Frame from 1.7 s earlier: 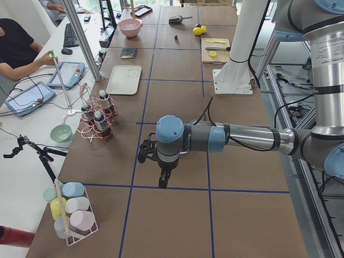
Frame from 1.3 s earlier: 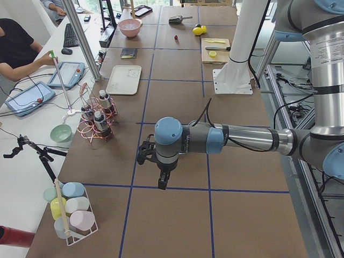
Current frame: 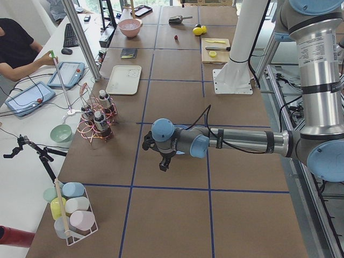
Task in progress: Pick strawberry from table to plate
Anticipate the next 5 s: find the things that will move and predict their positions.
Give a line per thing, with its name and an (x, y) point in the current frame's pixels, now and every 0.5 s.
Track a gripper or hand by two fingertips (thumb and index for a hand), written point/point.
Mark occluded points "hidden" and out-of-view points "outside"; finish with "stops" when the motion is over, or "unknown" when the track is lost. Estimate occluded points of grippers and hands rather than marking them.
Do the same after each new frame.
blue plate: (181, 139) (181, 139) (181, 139) (180, 138) (180, 136) (180, 107) (181, 82) (179, 79) stops
robot's left gripper: (167, 168)/(174, 152) (170, 166)/(175, 151) (173, 160)/(177, 146) (174, 159)/(177, 149) (175, 150)/(175, 150) (172, 125)/(172, 124) (183, 92)/(183, 91) (183, 88)/(183, 88) (181, 88)/(181, 88) (181, 88)/(181, 88) (182, 89)/(181, 84)
robot's right gripper: (184, 10)/(183, 7) (184, 10)/(183, 7) (184, 10)/(183, 7) (184, 10)/(183, 7) (184, 10)/(183, 7) (184, 11)/(183, 8) (183, 11)/(182, 8) (183, 11)/(181, 9) (183, 12)/(182, 9) (184, 13)/(182, 10) (184, 17)/(182, 14)

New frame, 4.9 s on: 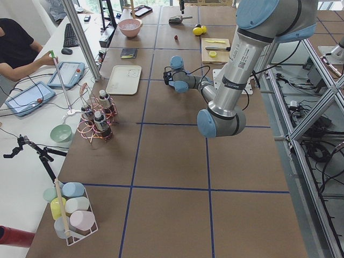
person's hand: (52, 52)/(58, 60) (52, 52)/(58, 60) (47, 49)/(51, 55) (36, 42)/(40, 47) (2, 21)/(4, 28) (1, 23)/(4, 29) (1, 24)/(4, 29) (7, 27)/(10, 33) (26, 35)/(29, 40) (41, 44)/(45, 49) (50, 56)/(53, 60)
robot's left gripper: (182, 89)/(181, 85) (182, 88)/(181, 80) (182, 88)/(181, 79) (182, 88)/(181, 78) (182, 88)/(181, 78) (182, 88)/(181, 78) (182, 88)/(181, 78) (182, 87)/(181, 76) (180, 83)/(179, 72) (175, 93)/(175, 81) (171, 101)/(172, 87)
robot's right gripper: (184, 17)/(182, 13) (181, 25)/(180, 21) (176, 37)/(175, 33) (176, 40)/(175, 36) (176, 41)/(175, 37) (176, 42)/(176, 38) (177, 41)/(176, 39) (176, 40)/(175, 39) (173, 47)/(174, 46) (177, 66)/(178, 65) (174, 78)/(175, 77)

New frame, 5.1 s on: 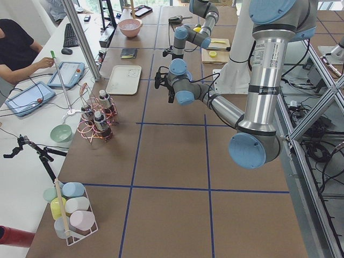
robot's left gripper: (170, 101)/(172, 88) (170, 101)/(171, 88) (169, 102)/(171, 88) (169, 101)/(171, 88) (169, 101)/(171, 88) (168, 108)/(171, 95) (164, 129)/(171, 116) (161, 154)/(171, 140) (163, 175)/(171, 158) (166, 181)/(172, 162) (167, 185)/(172, 166)
robot's right gripper: (174, 79)/(175, 77) (176, 80)/(178, 78) (178, 81)/(179, 79) (178, 81)/(179, 79) (176, 80)/(180, 75) (176, 59)/(179, 55) (173, 36)/(173, 31) (173, 17)/(171, 13) (178, 11)/(175, 7) stops

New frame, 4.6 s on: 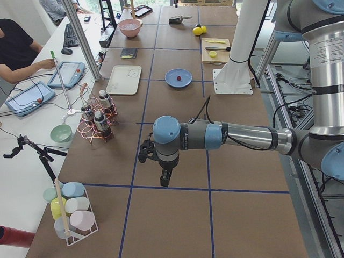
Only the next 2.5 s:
robot's left gripper: (167, 183)/(172, 164) (167, 185)/(172, 166) (159, 182)/(166, 164) stops

